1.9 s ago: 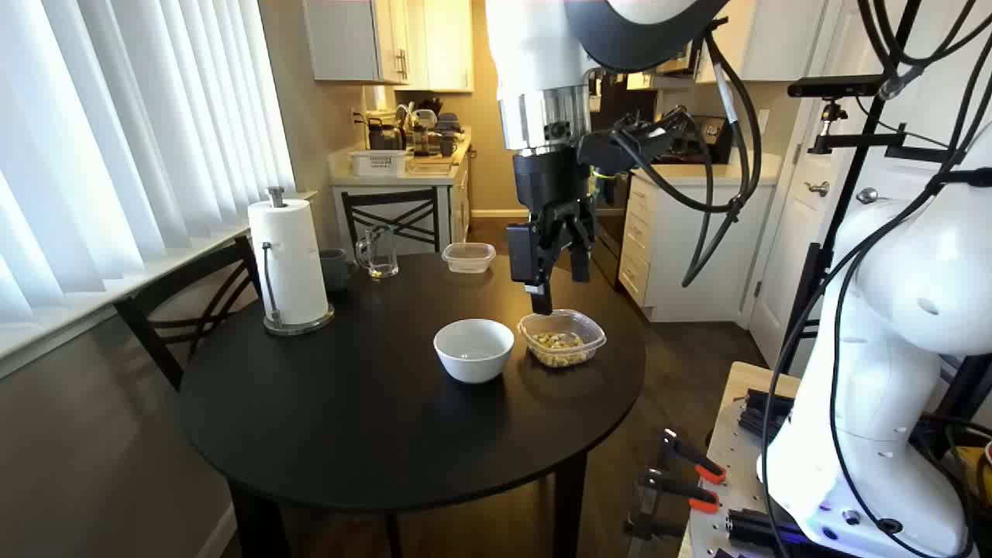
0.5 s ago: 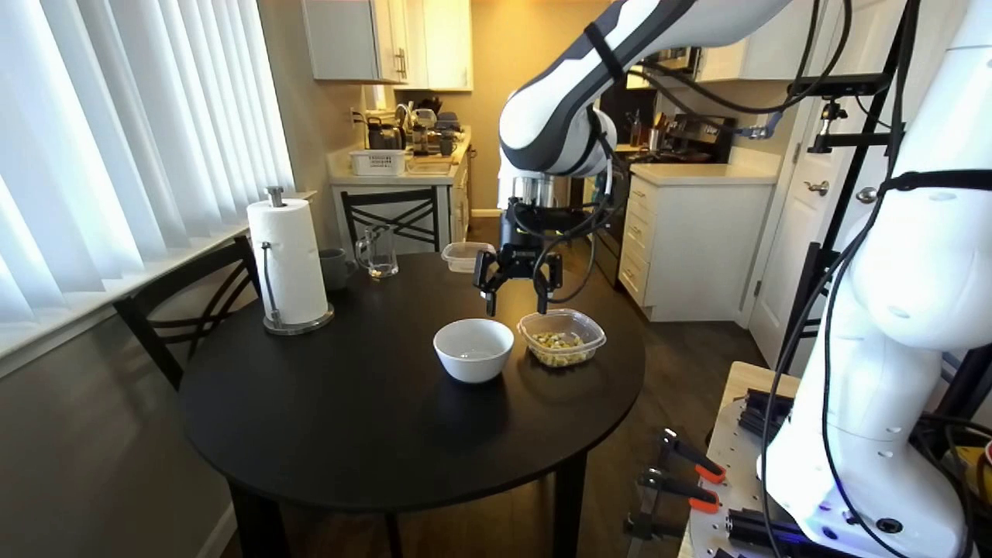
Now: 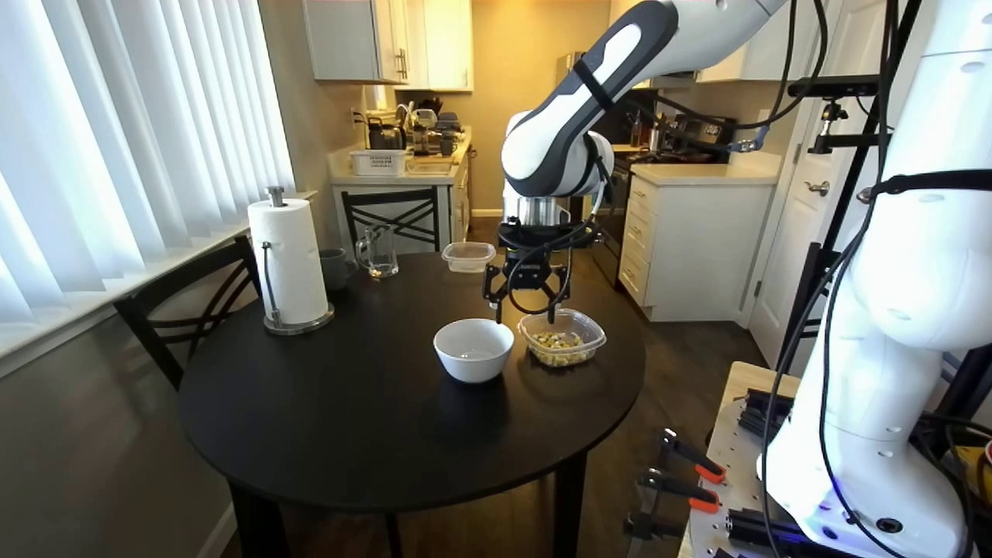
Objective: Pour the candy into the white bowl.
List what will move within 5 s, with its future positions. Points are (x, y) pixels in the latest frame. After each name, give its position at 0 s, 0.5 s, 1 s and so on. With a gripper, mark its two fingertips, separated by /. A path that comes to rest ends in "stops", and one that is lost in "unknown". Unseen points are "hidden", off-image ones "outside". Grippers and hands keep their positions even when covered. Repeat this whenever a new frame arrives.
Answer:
clear plastic candy container: (561, 338) (561, 338) (561, 338) (561, 338) (561, 338) (561, 338) (561, 338) (562, 338) (569, 338) (576, 338) (583, 338)
yellow wrapped candy: (558, 347) (558, 347) (558, 347) (558, 347) (558, 347) (558, 347) (558, 347) (560, 347) (566, 347) (573, 347) (578, 347)
gripper: (549, 323)/(501, 323) (551, 323)/(503, 323) (540, 304)/(497, 301) (563, 281)/(526, 281) (555, 291)/(518, 295) (545, 319)/(509, 322) (546, 335)/(510, 338) (554, 338)/(517, 342) (562, 337)/(528, 340) (553, 338)/(538, 340) (552, 341)/(542, 342)

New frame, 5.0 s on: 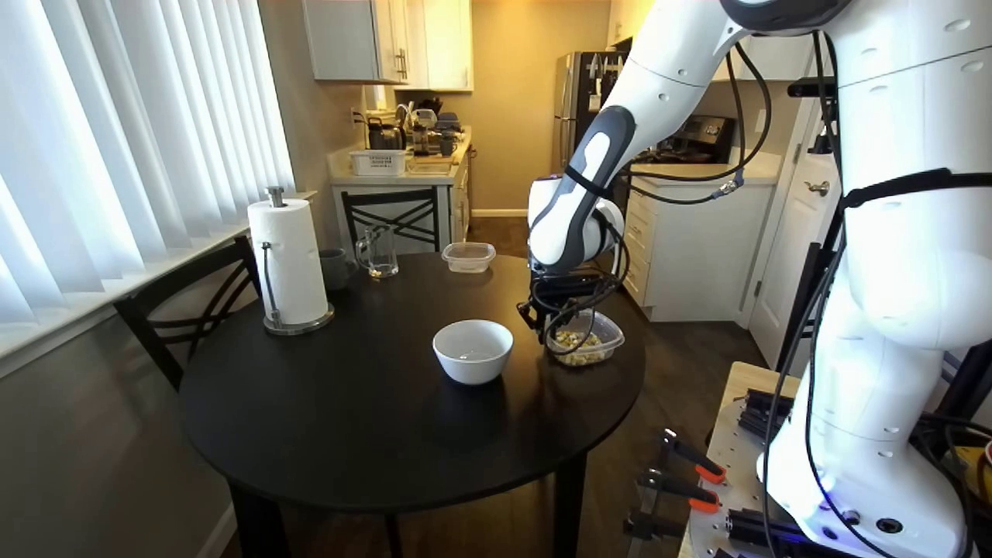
clear plastic candy container: (583, 338) (584, 339) (578, 329) (565, 309) (545, 300) (523, 299) (494, 295) (466, 301) (442, 298) (435, 286) (430, 277)
yellow wrapped candy: (578, 347) (580, 348) (577, 343) (562, 321) (541, 315) (518, 314) (488, 308) (464, 317) (442, 314) (439, 301) (438, 293)
gripper: (552, 341)/(542, 342) (549, 340)/(544, 340) (551, 313)/(546, 313) (545, 286)/(540, 286) (525, 275)/(520, 275) (508, 272)/(502, 271) (482, 259)/(477, 257) (457, 265)/(452, 262) (435, 263)/(430, 259) (426, 251)/(423, 247) (435, 238)/(433, 233)

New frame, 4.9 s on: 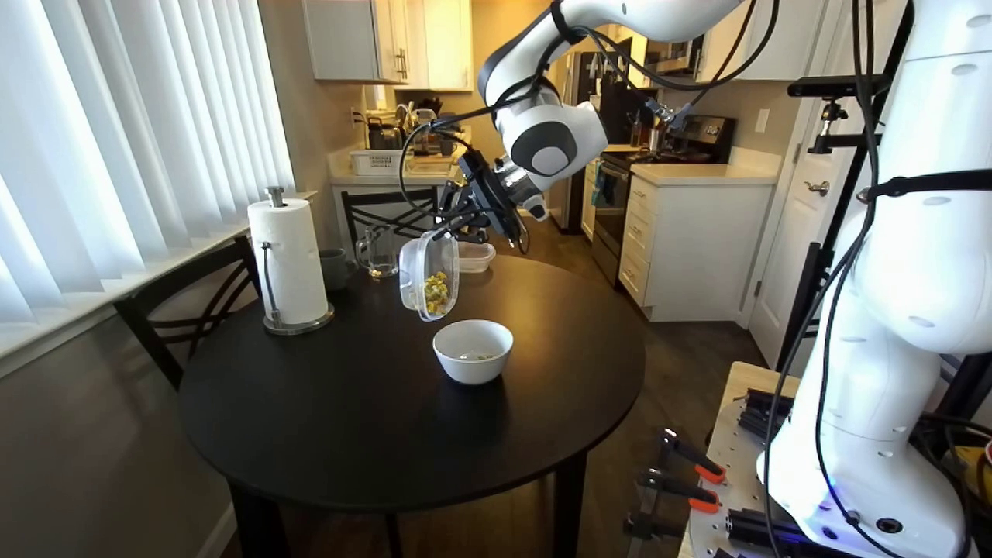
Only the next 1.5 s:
yellow wrapped candy: (436, 290) (450, 313) (465, 335) (474, 350)

